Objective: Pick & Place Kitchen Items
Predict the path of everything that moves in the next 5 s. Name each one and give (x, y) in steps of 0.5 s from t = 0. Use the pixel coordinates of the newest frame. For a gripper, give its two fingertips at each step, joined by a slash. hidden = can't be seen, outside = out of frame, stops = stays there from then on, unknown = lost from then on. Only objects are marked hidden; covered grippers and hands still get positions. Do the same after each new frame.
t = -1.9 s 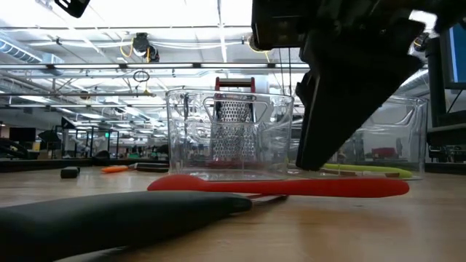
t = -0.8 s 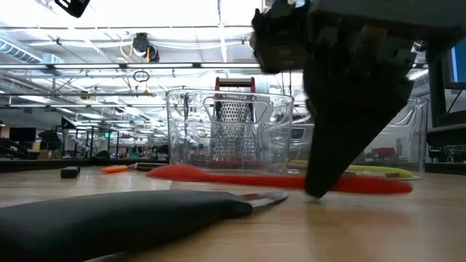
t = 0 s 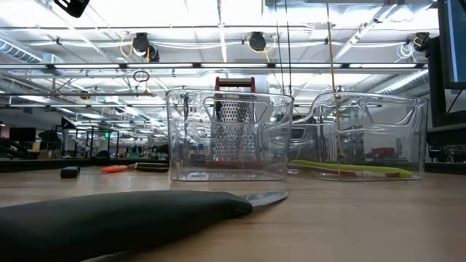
red plastic utensil: hidden hidden hidden hidden (338, 26) (329, 43) (330, 81) (338, 121) (339, 152) (335, 164) (335, 164)
robot's left gripper: outside outside outside outside outside outside outside outside outside outside (165, 5)/outside
robot's right gripper: outside outside outside outside/(351, 1) (334, 66)/(334, 73) (326, 26)/(326, 33) (337, 80)/(340, 85) (347, 128)/(351, 132) (344, 136)/(356, 144) (323, 86)/(329, 96) (369, 25)/(369, 26)

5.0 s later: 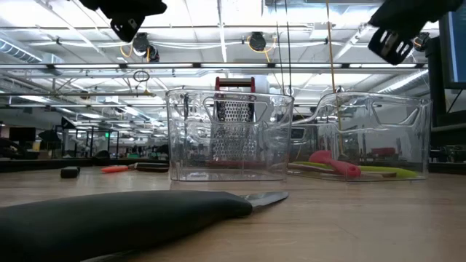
robot's left gripper: (165, 5)/outside (166, 6)/outside (166, 6)/outside (169, 9)/(167, 1) (171, 12)/(170, 3) (171, 11)/(170, 3) (172, 11)/(170, 3) (172, 11)/(170, 3) (172, 6)/outside outside outside
robot's right gripper: (369, 25)/(369, 26) outside (451, 15)/(424, 27) outside outside outside outside outside outside outside outside

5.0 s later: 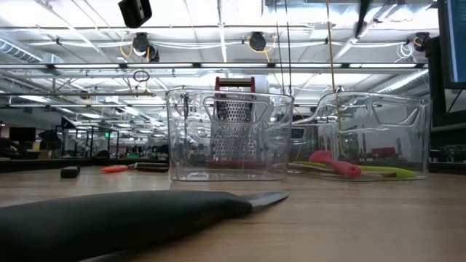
small black-handled knife: (362, 15) hidden hidden (260, 3) (250, 8) (239, 12) (235, 15) (229, 42) (220, 75) (219, 97) (218, 120)
robot's left gripper: outside outside outside outside outside outside (229, 13)/outside (231, 52)/(232, 42) (203, 91)/(207, 85) (201, 88)/(206, 83) (218, 123)/(224, 118)
robot's right gripper: outside outside outside outside outside (223, 13)/(222, 6) (225, 22)/(222, 6) (247, 22)/(245, 8) (273, 1)/(273, 0) outside outside

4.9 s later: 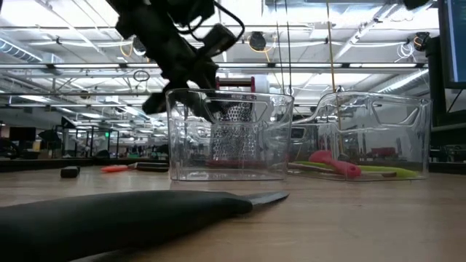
small black-handled knife: (218, 114) (216, 141) (221, 159) (221, 172) stops
robot's left gripper: (216, 117)/(221, 112) (212, 138)/(218, 133) (212, 144)/(224, 135) (219, 93)/(229, 79) (139, 73)/(149, 66) (137, 98)/(139, 97) (127, 127)/(123, 129) (148, 129)/(147, 128) (144, 131)/(149, 127) (140, 140)/(148, 138) (141, 153)/(153, 150)

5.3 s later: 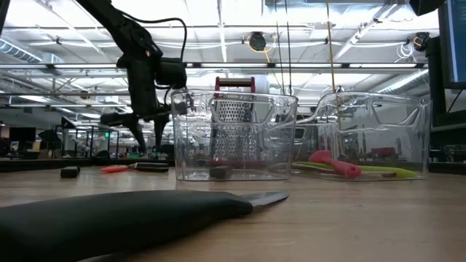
small black-handled knife: (221, 172) (221, 172) (221, 172) (221, 172) (222, 172) (226, 171) (218, 172) (212, 172) stops
dark-handled paring knife: (151, 167) (151, 167) (151, 167) (151, 167) (151, 167) (151, 167) (157, 167) stops
clear plastic bin: (234, 135) (234, 135) (234, 135) (235, 135) (237, 135) (240, 133) (229, 133) (221, 135) stops
robot's left gripper: (144, 152)/(156, 150) (144, 153)/(159, 151) (139, 154)/(166, 150) (130, 162)/(159, 160) (123, 166)/(153, 165) (132, 169)/(161, 166) (140, 177)/(148, 176) (146, 177)/(153, 175) (150, 176)/(155, 174) (152, 168)/(156, 167) (150, 165)/(153, 165)
robot's right gripper: outside outside outside outside outside outside outside outside (381, 8)/(381, 8) (381, 5)/(381, 5) (381, 1)/(381, 1)

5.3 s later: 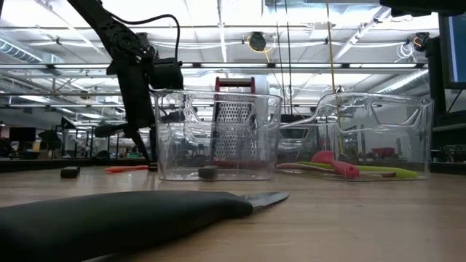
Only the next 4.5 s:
small black-handled knife: (208, 172) (214, 172) (219, 172) (219, 172) (219, 172) (221, 172) (226, 173) stops
dark-handled paring knife: (157, 167) (156, 167) (155, 167) (155, 167) (155, 167) (162, 167) (163, 167) (156, 155) (147, 141) (165, 93)
clear plastic bin: (217, 135) (219, 135) (221, 135) (221, 135) (221, 135) (223, 135) (228, 135) stops
robot's left gripper: (150, 163)/(153, 162) (165, 156)/(168, 155) (168, 145)/(171, 144) (151, 145)/(155, 144) (146, 150)/(163, 146) (150, 166)/(170, 160) (143, 178)/(163, 174) (148, 176)/(154, 175) (140, 152)/(146, 151) (163, 93)/(167, 89)
robot's right gripper: (381, 1)/(381, 1) outside outside outside outside outside outside outside outside outside

